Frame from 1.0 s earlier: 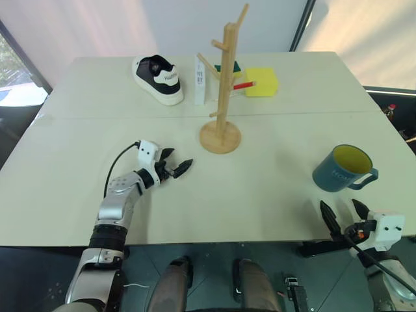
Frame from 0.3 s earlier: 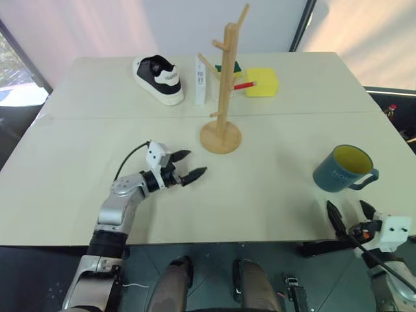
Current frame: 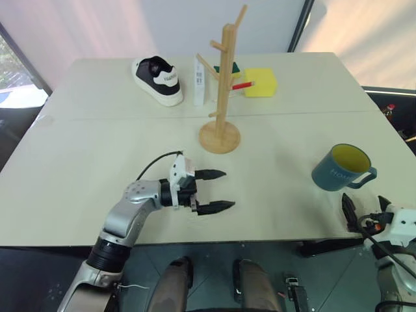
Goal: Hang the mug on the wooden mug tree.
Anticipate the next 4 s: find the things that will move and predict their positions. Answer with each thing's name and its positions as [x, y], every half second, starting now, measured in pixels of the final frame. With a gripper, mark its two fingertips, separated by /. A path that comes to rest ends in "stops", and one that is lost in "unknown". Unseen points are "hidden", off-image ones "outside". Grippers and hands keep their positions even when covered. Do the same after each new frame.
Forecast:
blue mug with yellow interior: [343, 168] [343, 168] [339, 165] [299, 145] [258, 120] [248, 105] [233, 101] [223, 112] [227, 113]
left gripper: [226, 174]/[235, 203] [233, 176]/[240, 209] [233, 175]/[240, 207] [210, 161]/[220, 189] [187, 138]/[201, 161] [170, 131]/[187, 151] [168, 131]/[185, 151] [168, 131]/[185, 151] [140, 136]/[161, 145]
right gripper: [344, 192]/[378, 196] [349, 184]/[384, 187] [350, 177]/[369, 175] [312, 141]/[323, 138] [274, 101]/[278, 97] [261, 89]/[265, 84] [247, 84]/[250, 80] [234, 101]/[246, 74] [267, 123]/[288, 107]

